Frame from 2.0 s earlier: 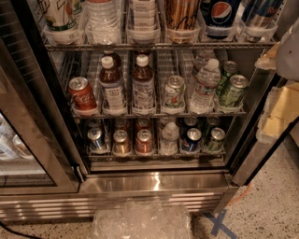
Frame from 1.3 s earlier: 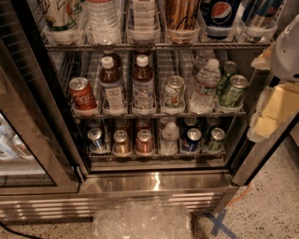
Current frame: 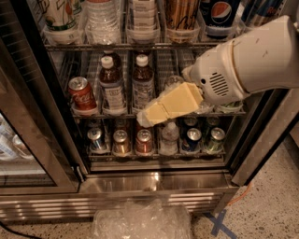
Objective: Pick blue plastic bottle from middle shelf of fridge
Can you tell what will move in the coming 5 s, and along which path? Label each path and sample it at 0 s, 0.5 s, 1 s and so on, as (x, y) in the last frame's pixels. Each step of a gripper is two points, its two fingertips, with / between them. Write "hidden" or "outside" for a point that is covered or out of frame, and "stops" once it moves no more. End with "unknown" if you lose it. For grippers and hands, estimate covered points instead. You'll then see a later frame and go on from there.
robot gripper with yellow fingers: (140, 120)/(184, 72) (133, 121)/(173, 79) (112, 119)/(152, 87) (84, 116)/(126, 96) (56, 113)/(100, 105) (57, 107)/(100, 102) (58, 102)/(101, 98) (62, 111)/(115, 108) (73, 121)/(150, 117) (75, 115)/(151, 114) (79, 110)/(154, 112)

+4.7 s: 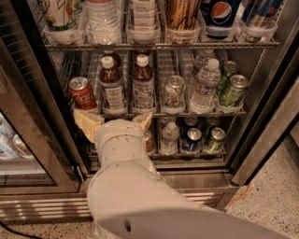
robot gripper with yellow fingers: (75, 112)/(151, 113) (80, 109)/(156, 112) (87, 107)/(153, 112) (94, 107)/(147, 113) (101, 107)/(146, 114) (108, 108)/(150, 115) (114, 110)/(153, 116) (117, 111)/(153, 115) (119, 108)/(154, 112) (121, 103)/(154, 106) (123, 98)/(155, 102)

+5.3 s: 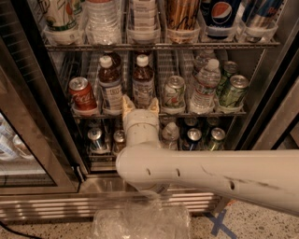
plastic bottle with blue label and white cap: (143, 84) (144, 84) (144, 84) (146, 82) (148, 81) (148, 80) (145, 76) (149, 76) (148, 78) (147, 82) (145, 86)
robot gripper with yellow fingers: (125, 96)/(156, 98) (127, 92)/(159, 95) (130, 89)/(161, 91) (132, 88)/(161, 91) (135, 88)/(160, 90) (134, 84)/(161, 87) (131, 77)/(158, 80) (136, 76)/(163, 80) (135, 77)/(162, 82) (132, 82)/(159, 87) (129, 86)/(156, 91)

